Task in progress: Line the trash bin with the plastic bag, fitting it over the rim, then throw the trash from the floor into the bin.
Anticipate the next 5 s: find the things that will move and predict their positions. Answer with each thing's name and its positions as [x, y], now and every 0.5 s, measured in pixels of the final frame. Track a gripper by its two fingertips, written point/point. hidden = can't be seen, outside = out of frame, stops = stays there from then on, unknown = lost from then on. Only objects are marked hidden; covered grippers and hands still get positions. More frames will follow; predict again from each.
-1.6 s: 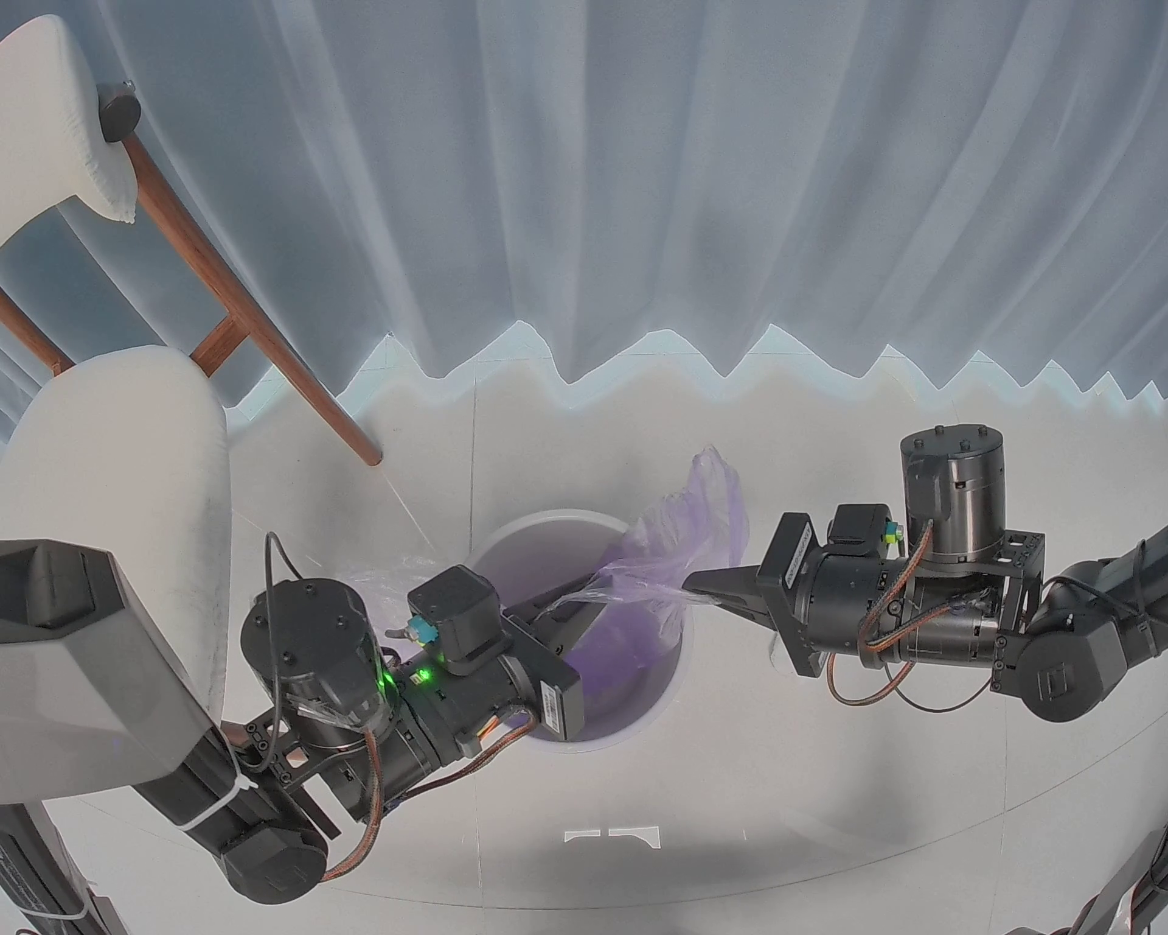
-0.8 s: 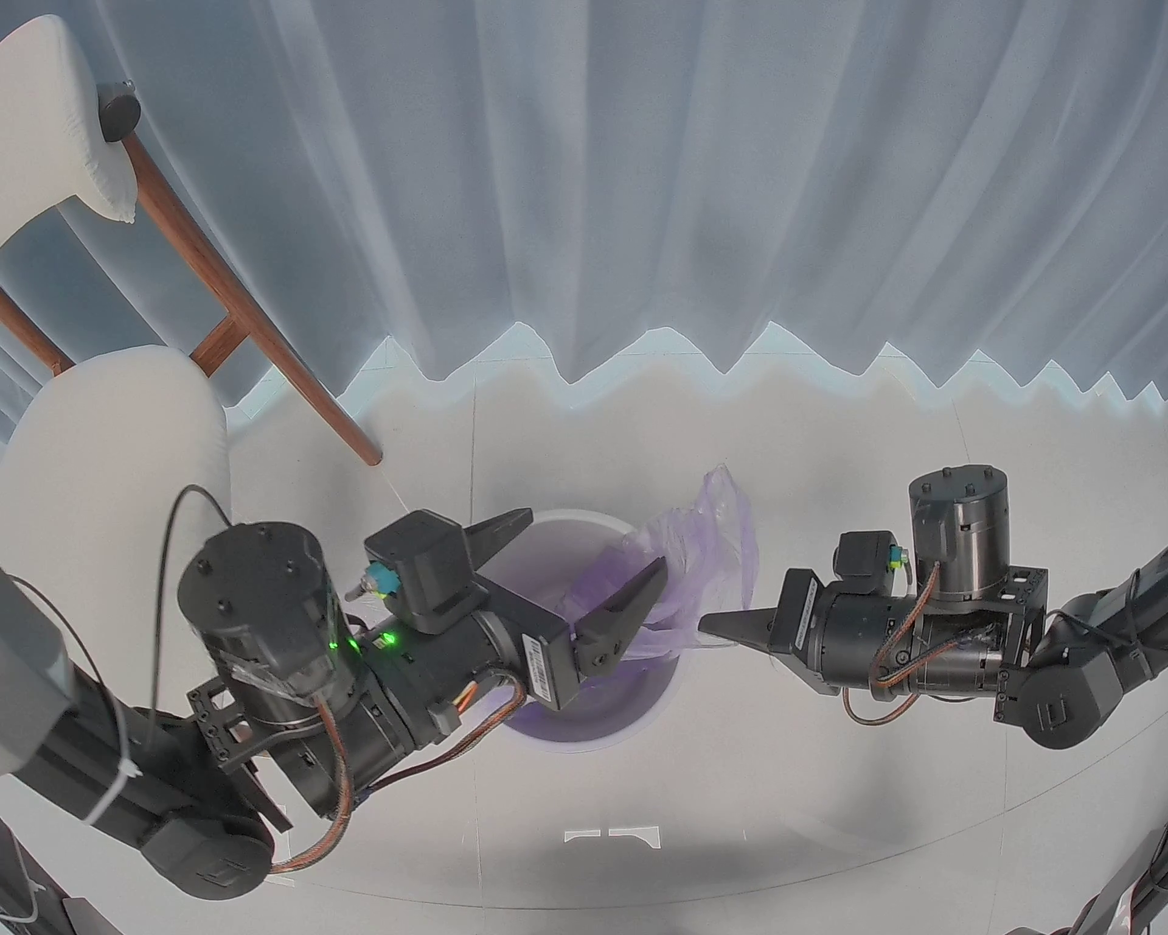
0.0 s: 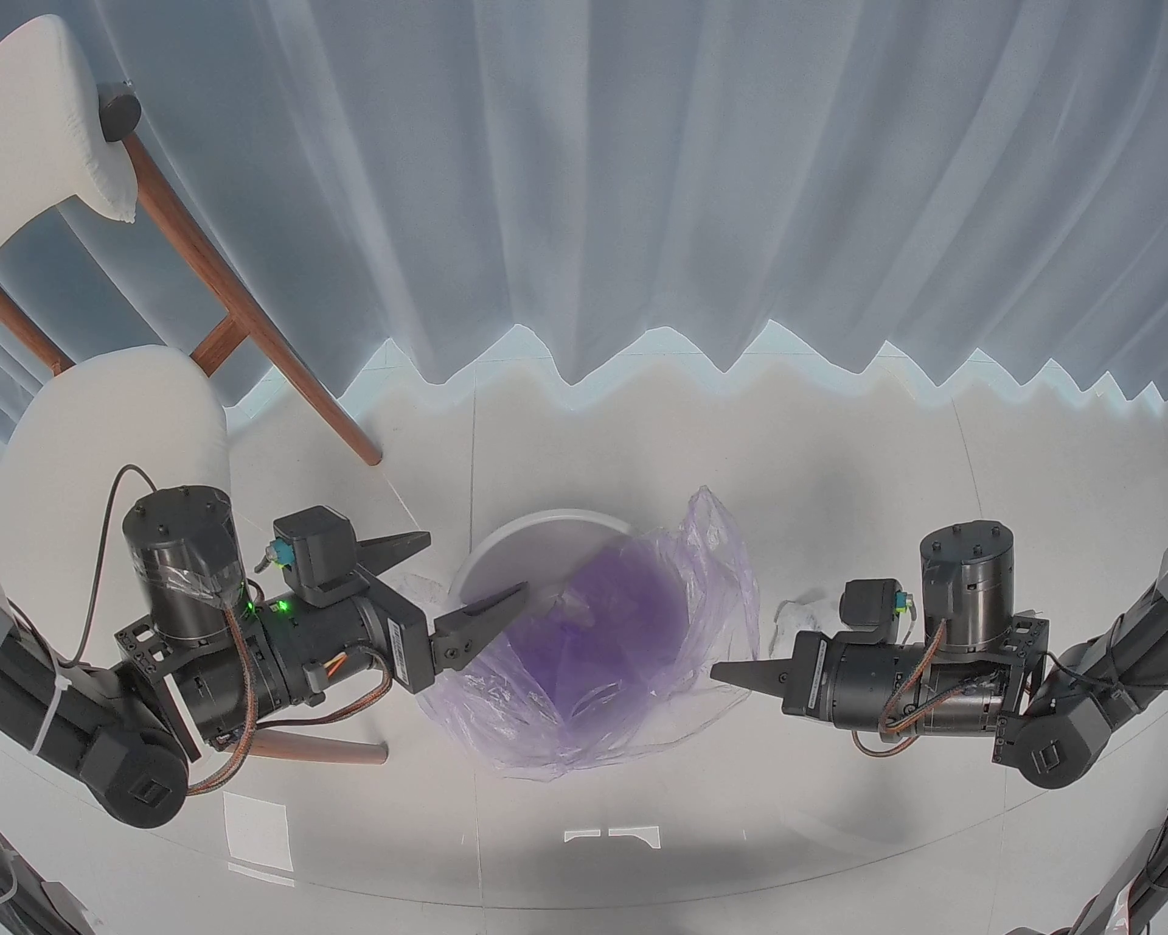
purple plastic bag: [599, 646] [594, 655] [590, 663] [592, 669] [604, 664] [621, 643] [620, 641] [612, 642] [615, 637] [615, 633] [600, 627]
robot's left gripper: [429, 538]/[523, 589] [432, 553]/[495, 645] [428, 602]/[482, 688] [451, 645]/[481, 686] [463, 671]/[466, 675] [523, 695]/[528, 699] [560, 757]/[566, 760] [477, 678]/[594, 719] [529, 674]/[640, 705] [551, 646]/[655, 663] [565, 595]/[569, 595]
robot's right gripper: [719, 676]/[723, 677] [718, 679]/[721, 680] [716, 682]/[719, 683] [715, 687]/[718, 688] [723, 665]/[726, 667] [726, 569]/[728, 571] [693, 523]/[694, 525] [676, 578]/[678, 580] [671, 587]/[673, 589] [675, 577]/[677, 579] [683, 572]/[685, 575]

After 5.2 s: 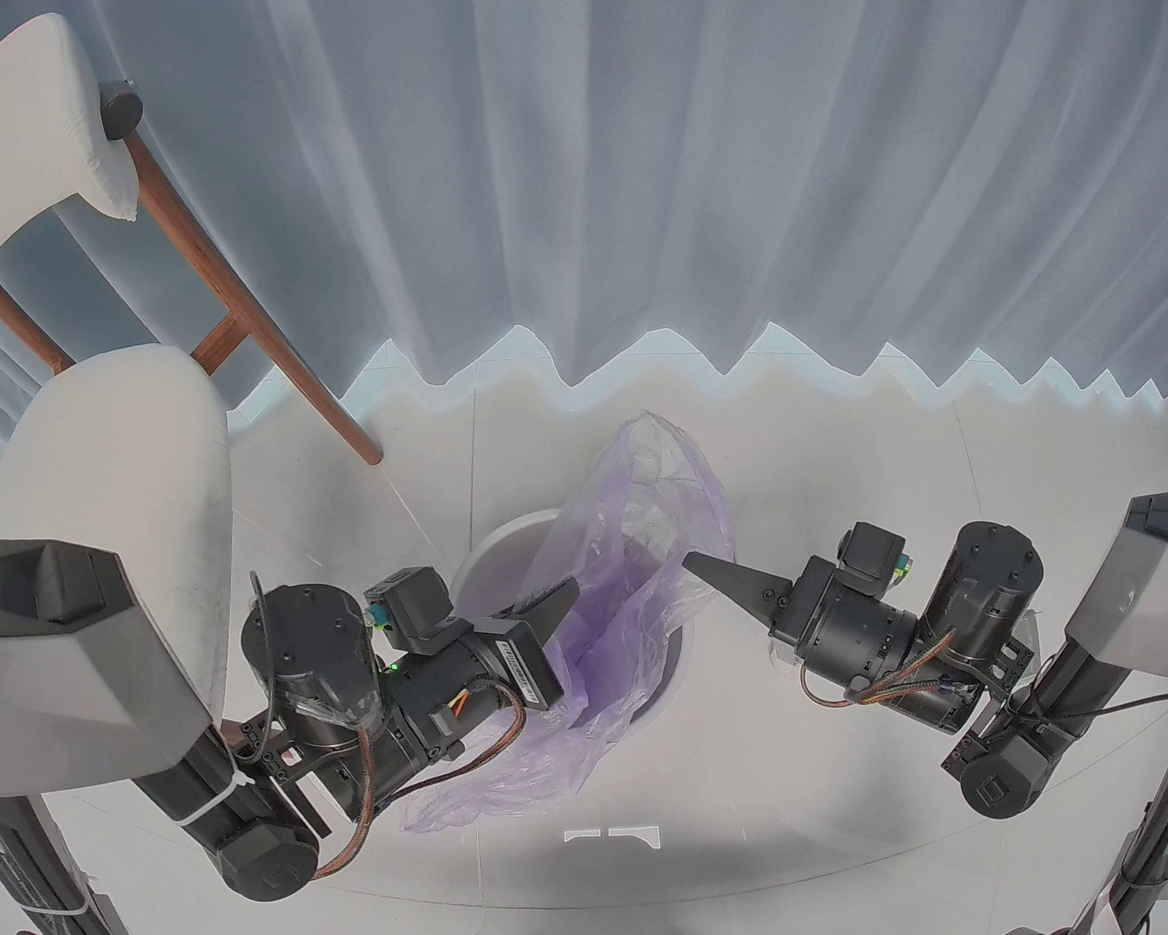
purple plastic bag: [591, 625] [602, 635] [616, 639] [623, 639] [614, 635] [605, 629] [598, 620] [597, 594] [598, 584] stops
robot's left gripper: [568, 587]/[573, 586] [577, 518]/[581, 516] [593, 539]/[596, 537] [585, 605]/[590, 605] [536, 605]/[540, 605] [475, 575]/[479, 575] [446, 541]/[451, 541] [423, 524]/[427, 523] [415, 528]/[419, 527] [416, 527]/[419, 526] [418, 514]/[422, 514]
robot's right gripper: [693, 566]/[695, 568] [691, 577]/[693, 579] [688, 579]/[690, 581] [697, 578]/[698, 581] [732, 567]/[733, 570] [734, 545]/[735, 548] [744, 509]/[745, 511] [723, 456]/[725, 459] [717, 458]/[718, 461] [706, 437]/[723, 481] [744, 566]/[777, 610]

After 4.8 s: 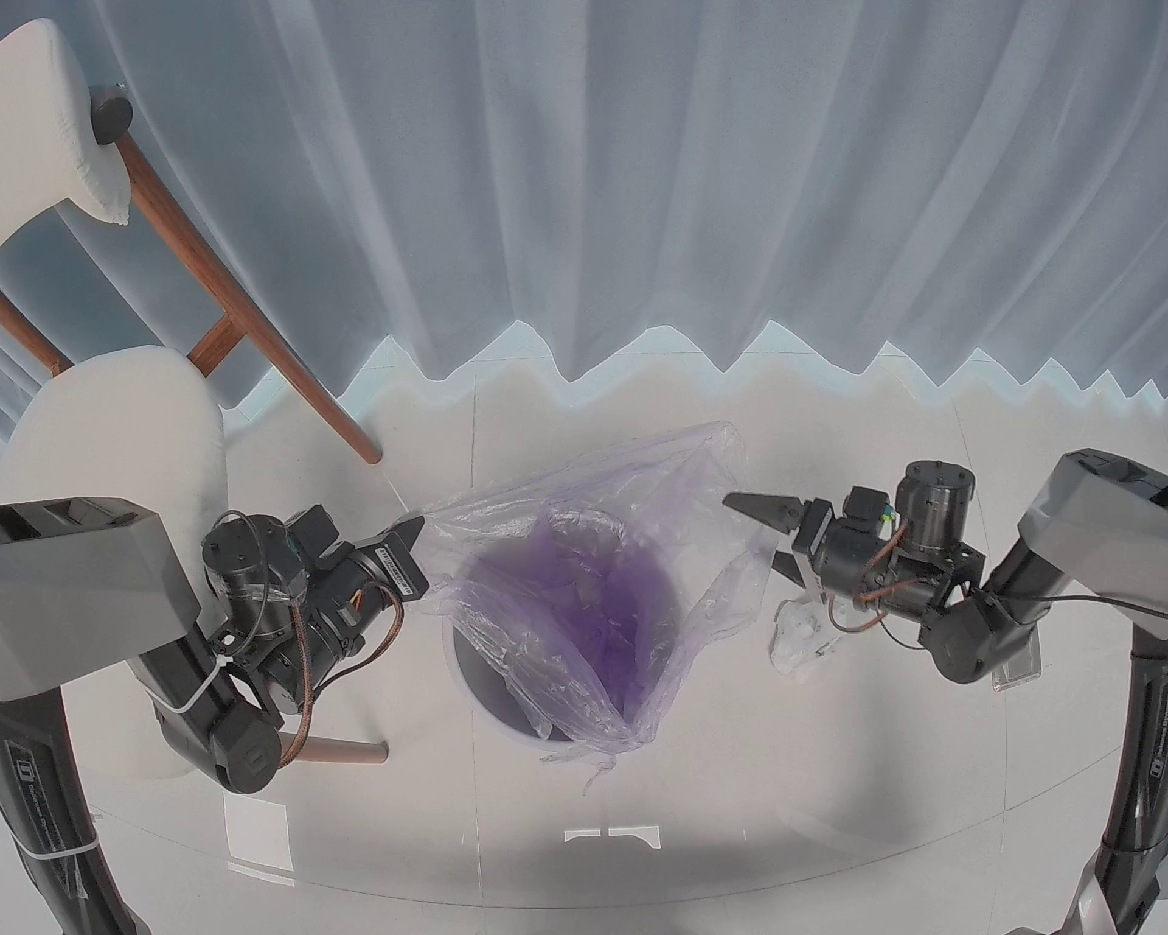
purple plastic bag: [599, 581] [601, 583] [601, 585] [598, 585] [596, 577] [596, 568] [596, 560] [596, 562] [591, 573] [585, 588] [578, 612]
robot's left gripper: [415, 518]/[419, 517] [423, 512]/[426, 511] [421, 508]/[425, 507] [418, 509]/[422, 508] [408, 527]/[412, 527] [386, 545]/[390, 545] [403, 528]/[407, 527] [411, 534]/[415, 533] [420, 573]/[424, 572] [414, 596]/[418, 595] [406, 621]/[410, 621]
robot's right gripper: [730, 507]/[758, 556] [703, 637]/[738, 668] [663, 676]/[704, 705] [669, 669]/[674, 674] [760, 615]/[762, 618] [784, 563]/[785, 567] [778, 538]/[779, 541] [772, 529]/[772, 532] [759, 581]/[760, 585] [733, 655]/[735, 657] [718, 706]/[721, 707]

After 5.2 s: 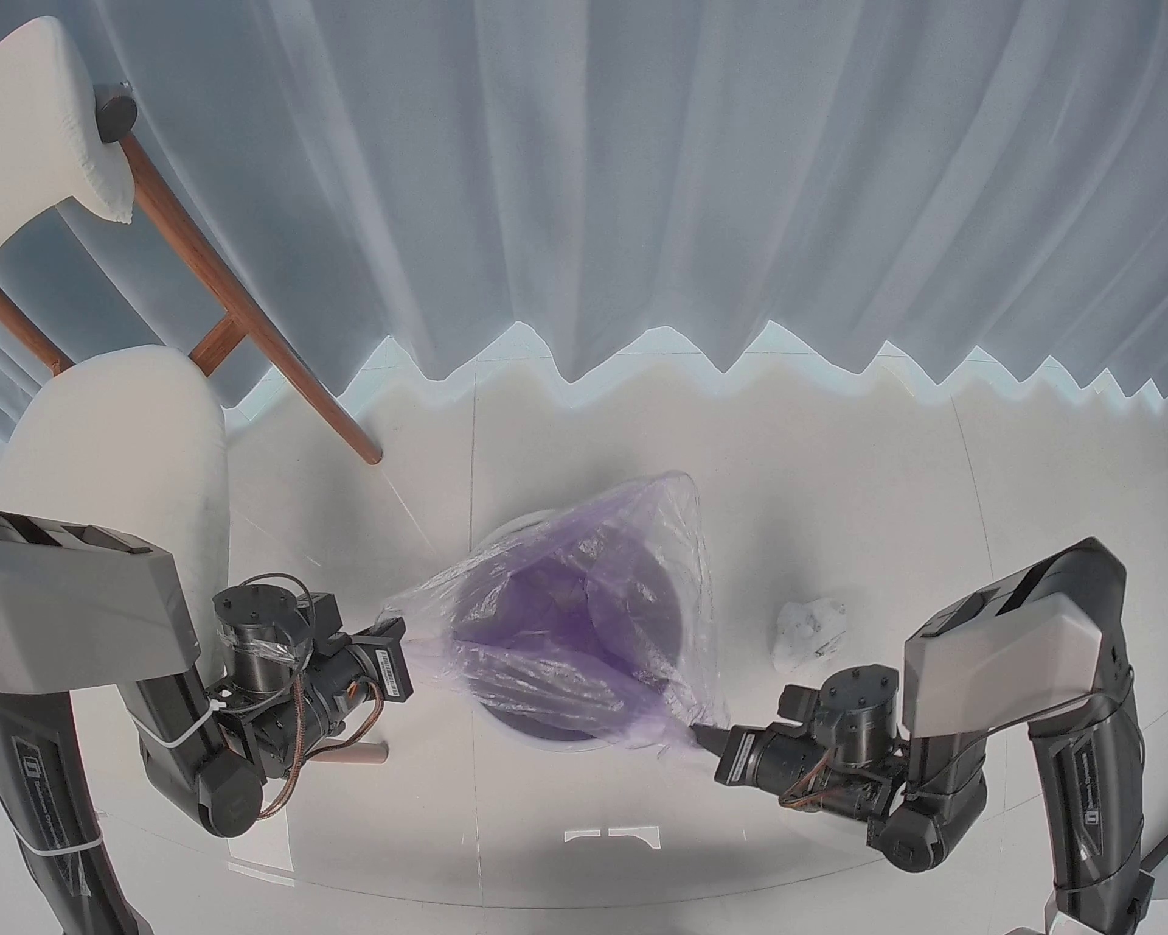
robot's left gripper: [392, 622]/[395, 622] [386, 601]/[390, 601] [402, 598]/[406, 598] [406, 587]/[410, 587] [404, 583]/[408, 584] [397, 579]/[401, 579] [397, 577]/[402, 577] [401, 569]/[405, 570] [400, 555]/[404, 555] stops
robot's right gripper: [696, 733]/[699, 733] [685, 770]/[689, 770] [644, 742]/[702, 756] [647, 733]/[685, 766] [700, 683]/[708, 745] [686, 803]/[737, 812] [756, 752]/[831, 749] [753, 688]/[827, 684] [668, 678]/[742, 654] [539, 705]/[614, 668] [456, 786]/[531, 736]

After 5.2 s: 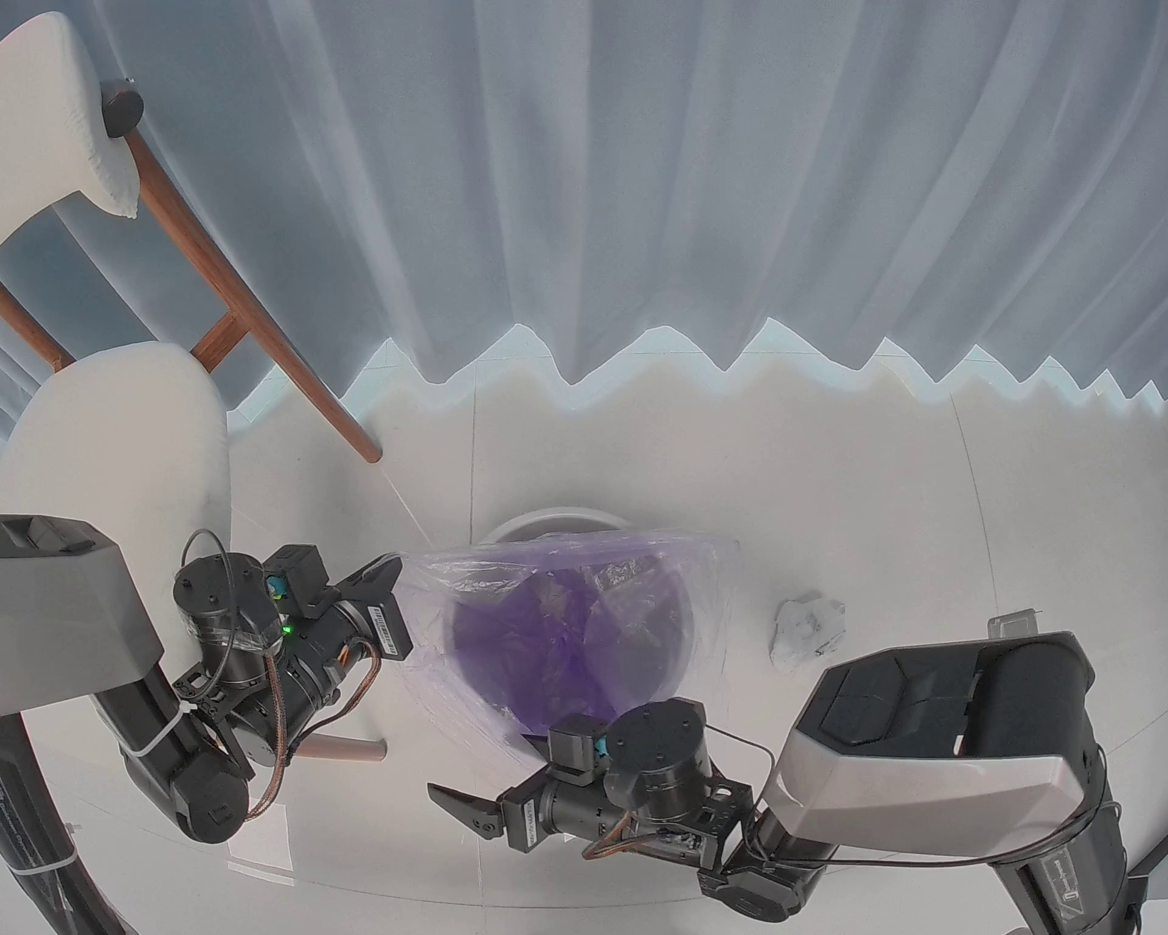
robot's left gripper: [392, 560]/[396, 560] [387, 574]/[391, 575] [382, 569]/[386, 569] [365, 533]/[369, 533] [347, 580]/[402, 581] [326, 551]/[429, 557] [388, 509]/[491, 573] [493, 566]/[585, 622] [553, 608]/[645, 655] [567, 624]/[654, 659] [563, 598]/[648, 624]
robot's right gripper: [436, 789]/[510, 743] [412, 770]/[489, 730] [474, 707]/[563, 682] [542, 644]/[622, 634] [591, 656]/[663, 650] [597, 673]/[668, 667] [598, 673]/[670, 667] [632, 626]/[699, 627] [663, 602]/[725, 607] [659, 633]/[723, 633] [653, 656]/[720, 652]

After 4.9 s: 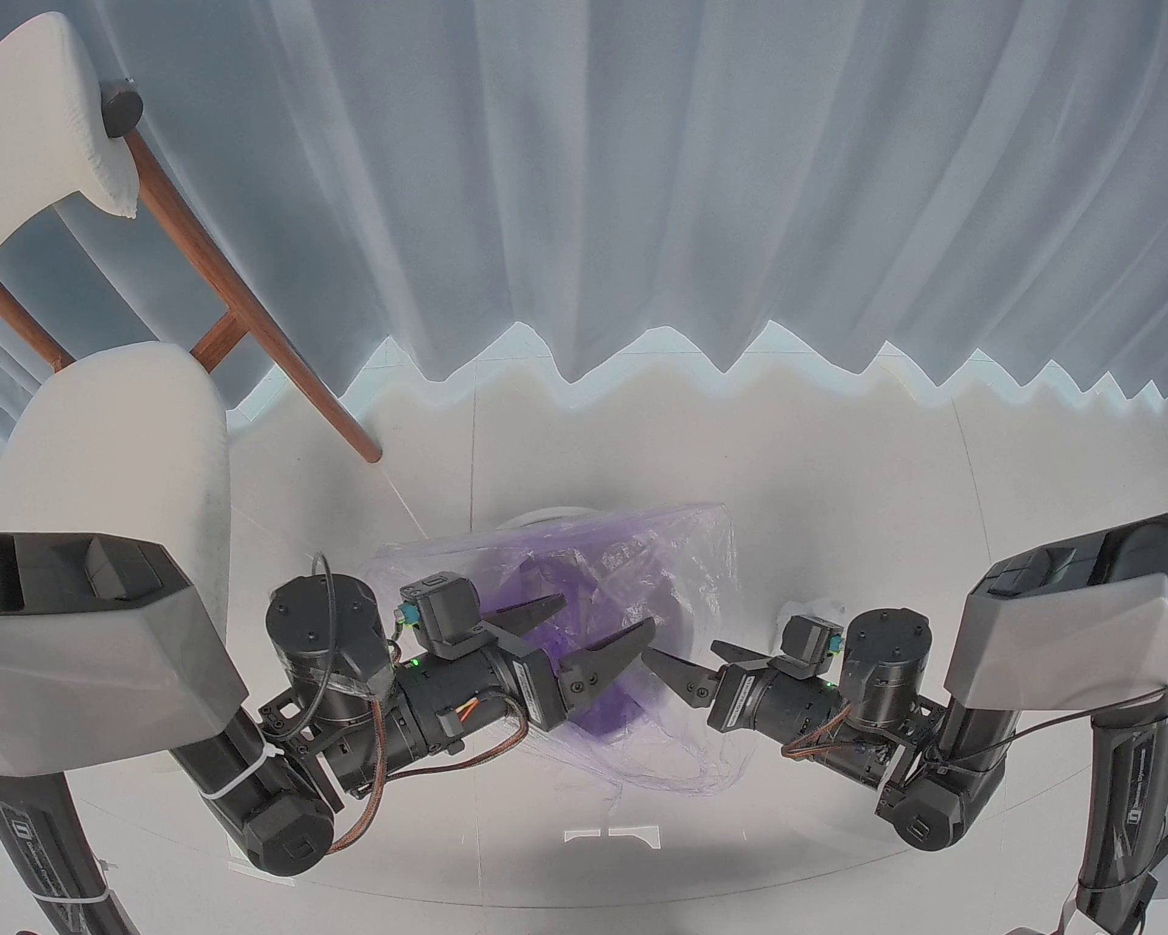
purple plastic bag: [575, 637] [575, 637] [575, 637] [575, 637] [573, 649] [570, 660] [568, 670] [567, 675] [569, 674] [572, 664] [573, 657]
robot's left gripper: [563, 598]/[648, 625] [517, 628]/[607, 644] [528, 674]/[631, 707] [475, 735]/[565, 720] [454, 720]/[529, 690] [465, 759]/[469, 759] [455, 779]/[459, 778] [461, 775]/[465, 775] [437, 784]/[493, 781] [414, 757]/[512, 758] [421, 662]/[522, 704]
robot's right gripper: [651, 655]/[718, 651] [681, 653]/[751, 651] [706, 604]/[769, 609] [715, 621]/[776, 625] [705, 646]/[768, 647] [700, 659]/[765, 658] [686, 691]/[753, 686] [684, 696]/[751, 691] [685, 692]/[752, 687] [687, 688]/[753, 684] [704, 661]/[764, 673]

